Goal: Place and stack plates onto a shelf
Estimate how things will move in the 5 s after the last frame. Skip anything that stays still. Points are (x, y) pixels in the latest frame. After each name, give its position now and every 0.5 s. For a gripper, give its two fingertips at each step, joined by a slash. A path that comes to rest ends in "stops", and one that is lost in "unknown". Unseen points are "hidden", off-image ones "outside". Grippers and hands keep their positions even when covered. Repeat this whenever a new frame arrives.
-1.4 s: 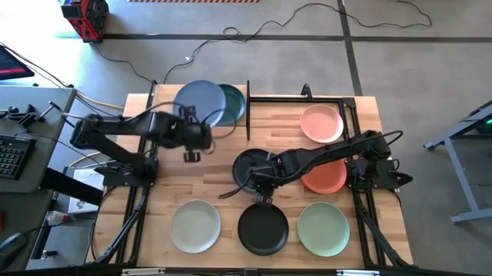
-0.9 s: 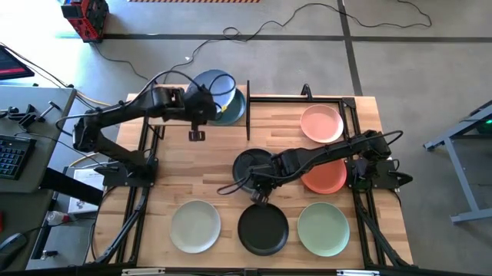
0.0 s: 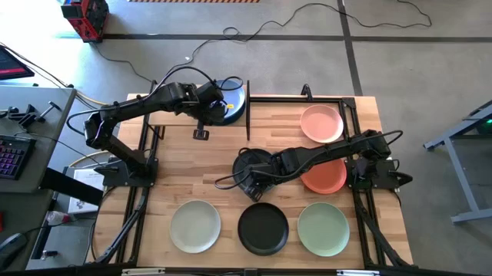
red plate: (323, 171) (323, 171) (323, 171) (323, 171) (323, 171) (323, 171) (323, 171) (323, 171) (323, 171) (317, 166) (306, 158)
robot's left gripper: (215, 119)/(215, 119) (214, 116)/(214, 117) (216, 120)/(215, 122) (212, 113)/(212, 116) (198, 113)/(199, 115) (191, 125)/(192, 127) stops
robot's right gripper: (254, 181)/(258, 176) (254, 181)/(258, 176) (254, 180)/(258, 175) (254, 179)/(258, 175) (270, 181)/(275, 177) (293, 182)/(298, 179) (300, 182)/(306, 180) (304, 185)/(309, 183) (307, 185)/(308, 184) (305, 184)/(305, 184) (298, 181)/(298, 181)

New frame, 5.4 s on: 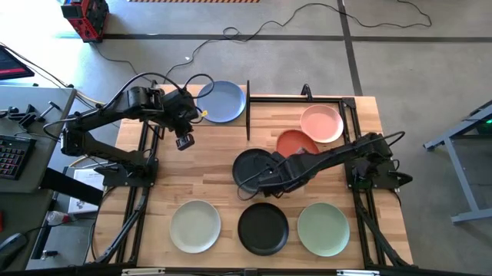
red plate: (298, 151) (278, 130) (252, 133) (241, 136) (238, 133) (239, 133) (237, 129) (234, 125) (222, 105) (217, 97) (219, 98)
robot's left gripper: (191, 127)/(192, 130) (188, 126)/(191, 130) (193, 129)/(198, 130) (206, 123)/(210, 123) (212, 126)/(216, 127) (215, 127)/(216, 127) (214, 127)/(215, 127) (211, 118)/(212, 118) (199, 98)/(199, 98) (194, 92)/(194, 92) (199, 91)/(200, 91)
robot's right gripper: (286, 170)/(286, 170) (277, 155)/(277, 155) (267, 154)/(267, 154) (260, 156)/(260, 156) (258, 152)/(258, 152) (259, 151)/(259, 151) (260, 149)/(260, 148) (266, 147)/(263, 140) (270, 144)/(269, 136) (269, 140)/(269, 131) (269, 136)/(269, 128)

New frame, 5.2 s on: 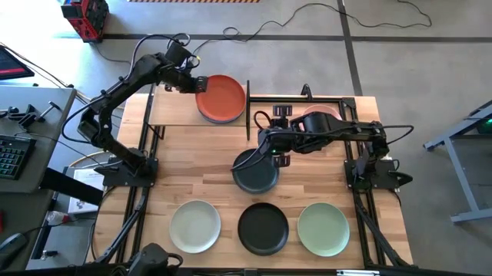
robot's left gripper: (199, 91)/(200, 91) (197, 93)/(200, 94) (191, 92)/(195, 93) (191, 106)/(194, 107) (191, 121)/(193, 123) (191, 131)/(192, 135) (190, 127)/(191, 131) stops
robot's right gripper: (269, 136)/(269, 128) (269, 136)/(269, 128) (268, 136)/(269, 128) (268, 142)/(271, 135) (269, 154)/(274, 148) (287, 166)/(292, 161) (305, 151)/(309, 146) (306, 143)/(309, 138) (306, 139)/(309, 135) (306, 140)/(310, 137) (310, 137)/(311, 137)

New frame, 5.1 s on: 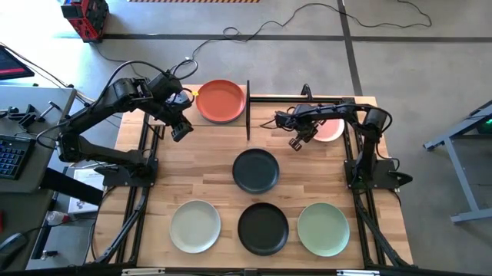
pink plate: (323, 123) (327, 120) (308, 110) (289, 101) (269, 107) (251, 138) (238, 160) stops
robot's left gripper: (191, 125)/(192, 129) (190, 124)/(192, 128) (190, 124)/(192, 128) (189, 125)/(191, 128) (188, 123)/(191, 126) (189, 127)/(193, 128) (191, 137)/(195, 138) (201, 148)/(206, 149) (212, 153)/(217, 154) stops
robot's right gripper: (311, 137)/(311, 137) (313, 135)/(313, 135) (302, 124)/(302, 124) (283, 114)/(283, 114) (270, 131)/(270, 131) (265, 161)/(265, 161) (262, 177)/(262, 177) (259, 181)/(259, 181) (261, 176)/(261, 176) stops

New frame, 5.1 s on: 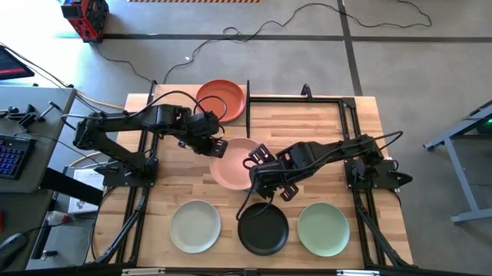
pink plate: (237, 163) (236, 157) (230, 126) (221, 105) (221, 98) stops
robot's left gripper: (216, 154)/(216, 154) (215, 144)/(215, 144) (207, 118)/(207, 118) (197, 98)/(197, 98) (198, 92)/(198, 92) (199, 92)/(200, 92) (197, 90)/(201, 91) (187, 88)/(191, 88) (192, 90)/(195, 91) stops
robot's right gripper: (264, 175)/(262, 172) (268, 168)/(264, 160) (268, 161)/(264, 153) (266, 144)/(264, 136) (264, 137)/(263, 128) (262, 136)/(261, 128) (262, 136)/(261, 128) stops

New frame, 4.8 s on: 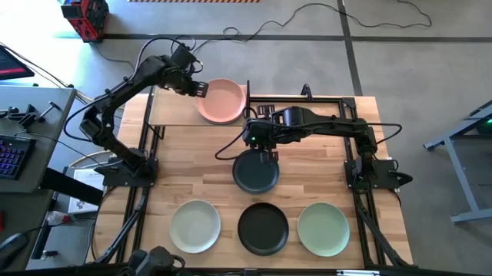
dark slate plate: (255, 171) (255, 171) (255, 171) (255, 171) (255, 171) (255, 171) (255, 171) (255, 171) (255, 171) (253, 172) (241, 170)
robot's left gripper: (194, 93)/(197, 93) (190, 90)/(193, 90) (186, 119)/(189, 121) (189, 139)/(191, 142) (189, 148)/(192, 150) (190, 152)/(193, 154) (193, 154)/(196, 156) stops
robot's right gripper: (259, 138)/(258, 130) (259, 138)/(258, 130) (260, 148)/(259, 140) (273, 176)/(271, 169) (275, 195)/(272, 188) (267, 196)/(264, 190) (266, 197)/(262, 190) (264, 193)/(262, 187) (265, 191)/(265, 191) (265, 191)/(265, 191) (252, 187)/(252, 187)

